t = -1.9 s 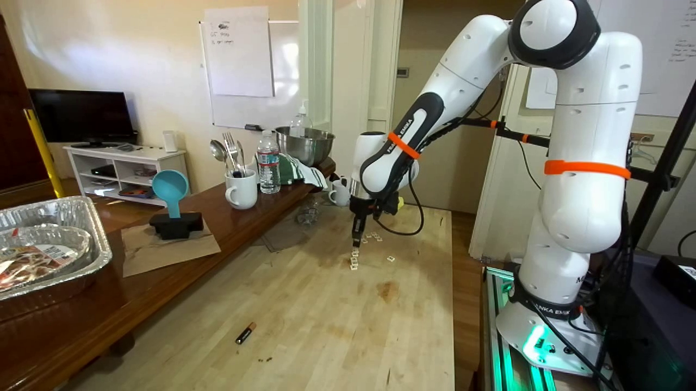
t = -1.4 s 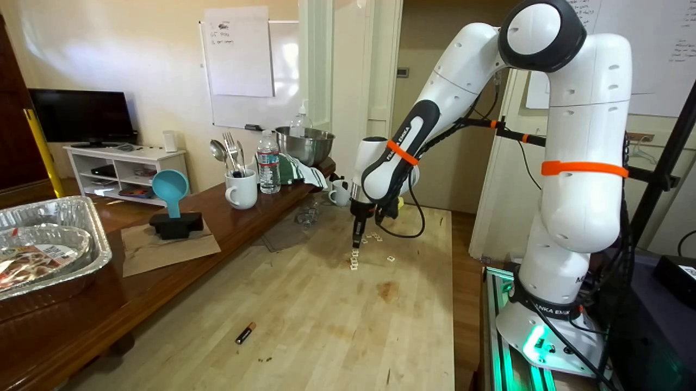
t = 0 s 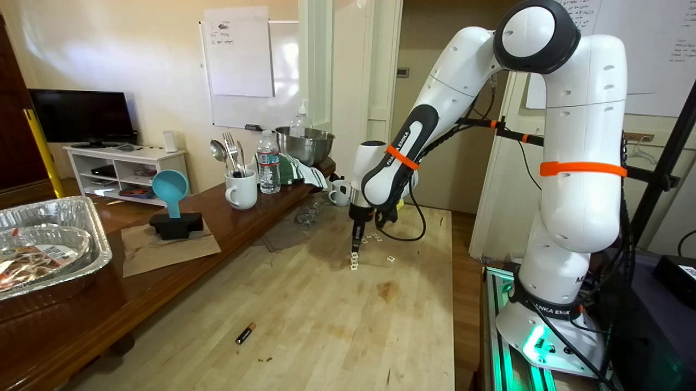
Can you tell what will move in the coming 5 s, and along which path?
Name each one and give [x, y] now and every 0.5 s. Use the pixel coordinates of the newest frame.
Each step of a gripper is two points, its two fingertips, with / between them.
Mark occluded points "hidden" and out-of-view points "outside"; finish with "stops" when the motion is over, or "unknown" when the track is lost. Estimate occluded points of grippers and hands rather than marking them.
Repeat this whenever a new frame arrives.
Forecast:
gripper: [355, 250]/[355, 250] [354, 251]/[354, 251] [354, 247]/[354, 247] [352, 256]/[352, 256] [351, 262]/[351, 263] stops

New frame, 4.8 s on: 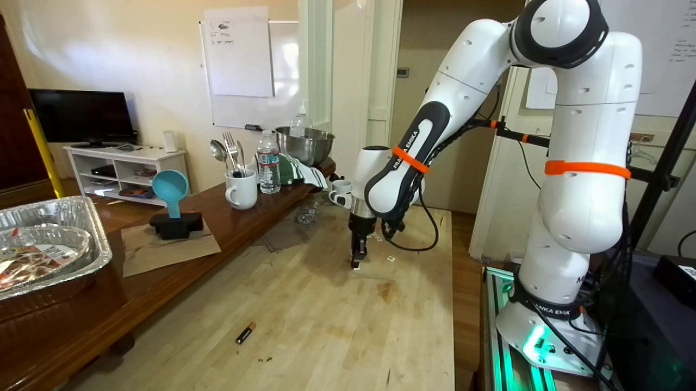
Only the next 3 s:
gripper: [354, 266]/[354, 266] [354, 266]/[354, 266] [352, 262]/[352, 262] [352, 255]/[352, 255] [355, 248]/[356, 253] [358, 237]/[362, 252] [361, 232]/[367, 249]

